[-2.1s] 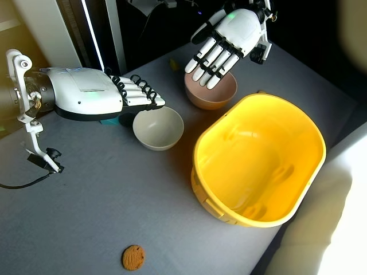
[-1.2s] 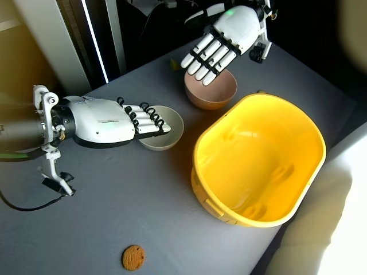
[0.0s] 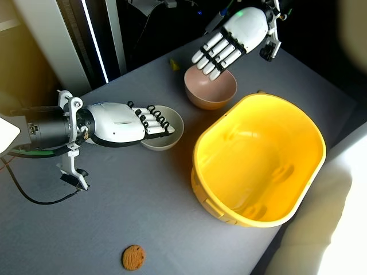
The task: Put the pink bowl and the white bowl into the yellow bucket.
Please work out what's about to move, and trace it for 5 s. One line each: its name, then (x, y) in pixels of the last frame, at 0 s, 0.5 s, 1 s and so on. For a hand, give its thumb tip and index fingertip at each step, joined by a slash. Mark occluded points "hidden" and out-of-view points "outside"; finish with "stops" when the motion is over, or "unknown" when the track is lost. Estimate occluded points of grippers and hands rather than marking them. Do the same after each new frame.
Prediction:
pink bowl: (210, 87) (210, 87) (210, 87) (210, 87) (210, 87) (211, 86) (216, 83) (218, 82) (215, 81) (211, 82) (213, 79)
white bowl: (158, 128) (158, 128) (158, 128) (161, 129) (161, 129) (160, 130) (157, 133) (154, 134) (155, 135) (162, 130) (170, 117)
left hand: (131, 127)/(162, 117) (133, 133)/(164, 122) (133, 136)/(164, 124) (137, 136)/(168, 124) (137, 136)/(168, 124) (137, 136)/(166, 125) (137, 137)/(156, 127) (136, 136)/(149, 128) (136, 135)/(150, 126) (143, 127)/(156, 119) (151, 113)/(165, 103)
right hand: (218, 38)/(194, 62) (223, 53)/(193, 75) (228, 62)/(197, 82) (233, 64)/(201, 84) (234, 65)/(202, 84) (234, 65)/(203, 83) (232, 68)/(210, 78) (231, 70)/(213, 77) (227, 68)/(211, 74) (224, 63)/(210, 68) (227, 56)/(216, 60)

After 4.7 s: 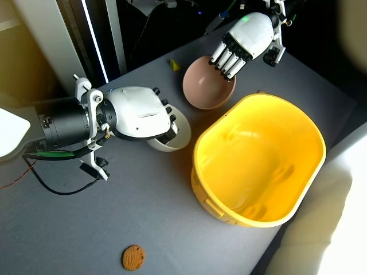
pink bowl: (209, 82) (215, 77) (228, 69) (240, 62) (261, 68) (277, 93) (283, 113) (274, 126) (265, 138) (260, 147) (260, 147)
white bowl: (165, 127) (174, 111) (183, 104) (202, 97) (228, 98) (230, 131) (232, 156) (233, 170) (234, 185) (231, 191) (231, 190)
left hand: (146, 123)/(160, 115) (154, 106)/(169, 96) (162, 98)/(177, 88) (178, 91)/(192, 81) (200, 91)/(217, 80) (202, 121)/(220, 112) (204, 140)/(224, 131) (206, 140)/(230, 129) (208, 140)/(237, 126) (209, 135)/(243, 117) (192, 106)/(221, 90)
right hand: (224, 60)/(211, 65) (229, 53)/(219, 57) (244, 42)/(233, 48) (256, 32)/(245, 39) (274, 36)/(263, 43) (284, 56)/(275, 66) (286, 68)/(282, 80) (276, 68)/(280, 83) (266, 68)/(279, 86) (237, 50)/(242, 74) (202, 20)/(189, 48)

